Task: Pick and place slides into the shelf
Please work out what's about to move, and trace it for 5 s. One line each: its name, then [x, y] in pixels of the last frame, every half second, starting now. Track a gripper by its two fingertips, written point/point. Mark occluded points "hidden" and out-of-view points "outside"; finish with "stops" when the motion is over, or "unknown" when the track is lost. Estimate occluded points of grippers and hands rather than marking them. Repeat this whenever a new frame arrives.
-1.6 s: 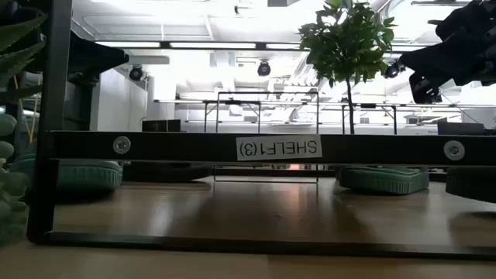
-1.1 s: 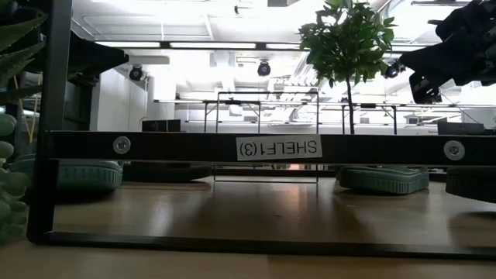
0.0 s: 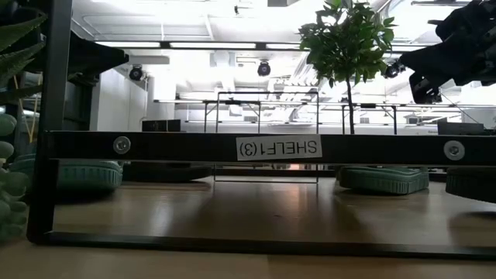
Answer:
robot's right gripper: [402, 60]/[402, 60] [402, 60]/[402, 60] [402, 60]/[402, 60] [401, 60]/[401, 60] [394, 43]/[394, 44] outside [382, 13]/[382, 16] [418, 37]/[416, 51] [453, 49]/[446, 66] outside outside

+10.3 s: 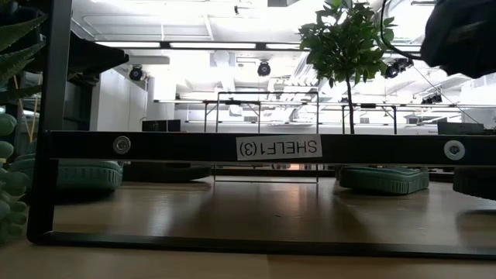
black slide sandal: [484, 180] [484, 180] [485, 179] [486, 177] [488, 175] [490, 176] [492, 177] [494, 178] [494, 178] [494, 178] [489, 143]
robot's left gripper: [128, 57]/[124, 54] [128, 57]/[124, 54] [128, 57]/[124, 54] [128, 56]/[124, 54] [126, 54]/[121, 51] [123, 52]/[117, 49] [119, 50]/[111, 47] [117, 50]/[109, 46] stops

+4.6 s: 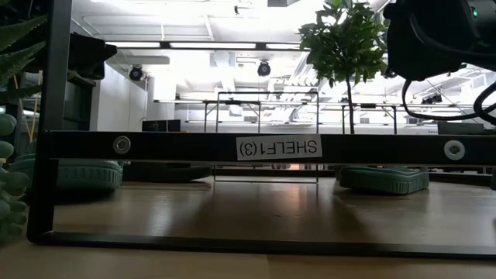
black slide sandal: [494, 177] [487, 134] [480, 91] [467, 53] [427, 82] [372, 84] [313, 41] hidden hidden hidden hidden
robot's left gripper: [115, 49]/[106, 45] [115, 49]/[106, 45] [115, 49]/[106, 45] [115, 49]/[106, 45] [115, 49]/[106, 45] [115, 48]/[106, 45] [116, 45]/[107, 39] [117, 43]/[108, 34] [119, 10]/outside [117, 2]/outside outside
robot's right gripper: outside outside outside outside [494, 79]/[494, 79] [401, 84]/[401, 84] [325, 36]/[325, 36] outside outside outside outside

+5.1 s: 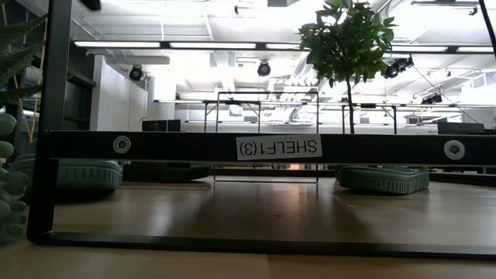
black slide sandal: hidden hidden hidden hidden hidden hidden hidden hidden [235, 12] [245, 76] [256, 95]
robot's left gripper: outside outside outside outside outside outside outside outside [178, 4]/[176, 5] [192, 73]/[191, 74] [207, 81]/[205, 83]

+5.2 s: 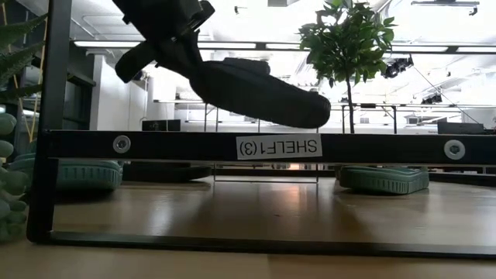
black slide sandal: [260, 93] [259, 107] [258, 121] [255, 128] [252, 130] [248, 132] [244, 133] stops
robot's left gripper: [207, 80]/[206, 82] [218, 100]/[216, 102] [217, 116]/[215, 118] [214, 118]/[212, 122] [210, 124]/[205, 129] [213, 124]/[202, 135] [204, 128]/[189, 143] [200, 135]/[190, 144] [192, 109]/[183, 116] [178, 64]/[173, 65] [167, 58]/[160, 52]
robot's right gripper: outside outside outside outside outside outside outside outside outside outside [269, 23]/[276, 35]

